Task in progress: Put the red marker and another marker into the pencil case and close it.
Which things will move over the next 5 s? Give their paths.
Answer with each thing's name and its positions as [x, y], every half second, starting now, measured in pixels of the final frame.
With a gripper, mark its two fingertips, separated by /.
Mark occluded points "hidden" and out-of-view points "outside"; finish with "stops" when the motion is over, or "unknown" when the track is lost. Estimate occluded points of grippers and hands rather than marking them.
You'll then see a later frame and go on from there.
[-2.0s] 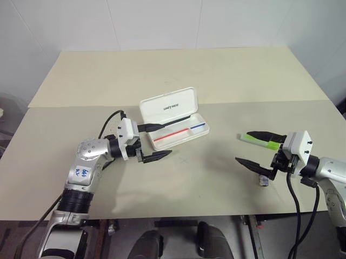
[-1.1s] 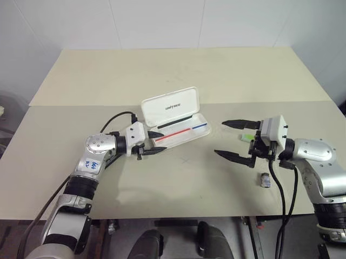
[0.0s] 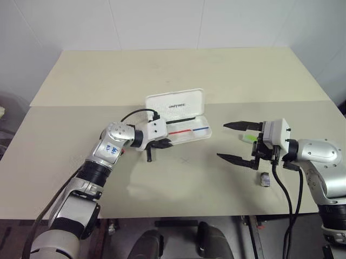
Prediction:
white pencil case: [178, 118] [187, 127] [189, 139] [190, 139] [190, 137] [187, 137] [187, 137] [184, 137] stops
red marker with black barrel: [106, 163] hidden hidden hidden hidden [105, 165] [105, 165] [102, 167] [103, 166] [106, 164] [113, 157]
left gripper: [171, 141]/[173, 145] [176, 150]/[178, 154] [176, 163]/[178, 168] [179, 159]/[180, 174] [176, 156]/[178, 180] [175, 162]/[177, 187] [174, 152]/[176, 180] [152, 140]/[157, 168] [107, 140]/[120, 159] [104, 152]/[116, 168] [114, 148]/[123, 160]
right gripper: [223, 125]/[217, 154] [227, 127]/[220, 155] [227, 129]/[220, 158] [226, 128]/[219, 157] [224, 128]/[217, 156] [221, 125]/[214, 153] [216, 125]/[210, 153] [212, 128]/[208, 156] [211, 131]/[209, 160] [210, 135]/[211, 167] [209, 135]/[210, 167]

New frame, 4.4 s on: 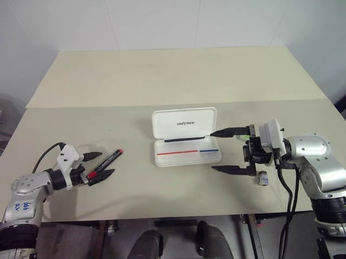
white pencil case: [185, 137] [183, 136] [182, 136] [180, 135] [180, 135] [180, 135] [180, 135] [178, 135] [175, 135] stops
red marker with black barrel: [104, 165] [112, 159] [119, 152] [132, 147] [170, 144] [178, 143] [175, 141] [173, 140] [171, 140] stops
green highlighter: [258, 140] [256, 139] [254, 137] [252, 137] [252, 137] [252, 137] [252, 137] [250, 135] [248, 134] [247, 134] [242, 135]
small purple-grey eraser: [263, 178] [261, 176] [259, 175] [258, 174] [258, 174] [258, 174] [258, 174] [255, 172] [253, 171] [253, 170] [251, 169]
left gripper: [102, 153]/[115, 169] [112, 149]/[122, 162] [121, 145]/[128, 154] [135, 142]/[139, 148] [169, 139]/[172, 149] [180, 137]/[182, 147] [188, 135]/[190, 161] [177, 131]/[178, 159] [158, 132]/[158, 161] [147, 135]/[148, 164] [145, 134]/[147, 164]
right gripper: [210, 135]/[211, 167] [209, 135]/[210, 167] [208, 135]/[209, 167] [208, 135]/[208, 167] [217, 134]/[212, 165] [222, 134]/[215, 166] [222, 131]/[215, 162] [243, 128]/[236, 151] [249, 125]/[243, 144] [249, 126]/[242, 141] [247, 132]/[242, 140]

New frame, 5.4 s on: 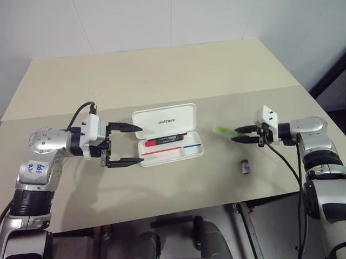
white pencil case: [168, 135] [169, 135] [169, 135] [170, 136] [171, 137] [173, 137] [176, 136] [177, 136] [174, 136] stops
red marker with black barrel: [164, 140] [165, 141] [165, 141] [166, 141] [167, 142] [169, 142] [172, 142] [172, 141] [170, 142] stops
green highlighter: [231, 133] [193, 140] [169, 147] [166, 154] [166, 157] [169, 157] [172, 157] [172, 156] [170, 157] stops
small purple-grey eraser: [245, 167] [246, 167] [247, 167] hidden hidden [248, 168] [251, 169] [251, 169] [248, 168] [239, 159] [223, 152]
left gripper: [143, 129]/[144, 159] [135, 138]/[136, 166] [130, 144]/[132, 171] [130, 144]/[132, 171] [133, 143]/[135, 170] [139, 142]/[140, 169] [153, 147]/[154, 174] [163, 149]/[163, 176] [165, 146]/[163, 174] [163, 143]/[162, 170] [157, 142]/[159, 169]
right gripper: [234, 130]/[231, 139] [196, 135]/[195, 146] [172, 142]/[172, 153] [167, 142]/[170, 158] [165, 133]/[169, 158] [178, 132]/[181, 157] [236, 140]/[222, 158] [261, 158]/[237, 167] [255, 168]/[238, 171] [243, 159]/[234, 161] [225, 150]/[220, 155]

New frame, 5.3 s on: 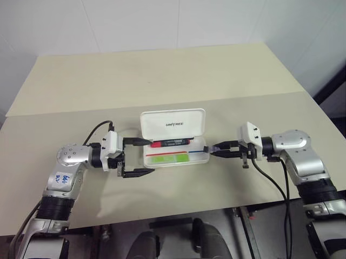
white pencil case: [175, 138] [173, 138] [172, 138] [173, 138] [172, 138] [171, 138] [174, 138] [175, 140] [177, 146] [178, 151] [177, 152]
small purple-grey eraser: [211, 149] [205, 153] [201, 155] [200, 156] [199, 156] [198, 156] [200, 156] [202, 156] [202, 156] hidden hidden
left gripper: [153, 142]/[155, 170] [150, 142]/[153, 170] [149, 142]/[152, 170] [148, 140]/[151, 165] [146, 143]/[148, 154] [141, 140]/[142, 142] [136, 124]/[138, 126] [145, 115]/[147, 118] [158, 127]/[159, 129] [167, 145]/[168, 148] [173, 152]/[173, 154]
right gripper: [212, 146]/[210, 154] [203, 142]/[203, 155] [196, 136]/[199, 156] [197, 130]/[200, 156] [222, 130]/[219, 156] [237, 130]/[230, 155] [236, 129]/[229, 154] [236, 130]/[228, 155] [236, 132]/[228, 157] [236, 135]/[228, 159] [235, 135]/[225, 159]

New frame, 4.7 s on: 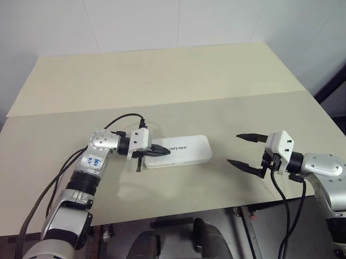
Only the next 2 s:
left gripper: [170, 151]/[170, 153] [175, 153]/[175, 155] [177, 150]/[178, 152] [135, 125]/[142, 140] [131, 139]/[140, 162]
right gripper: [236, 136]/[227, 160] [234, 134]/[223, 159] [232, 133]/[221, 158] [230, 134]/[220, 158] [222, 129]/[218, 155]

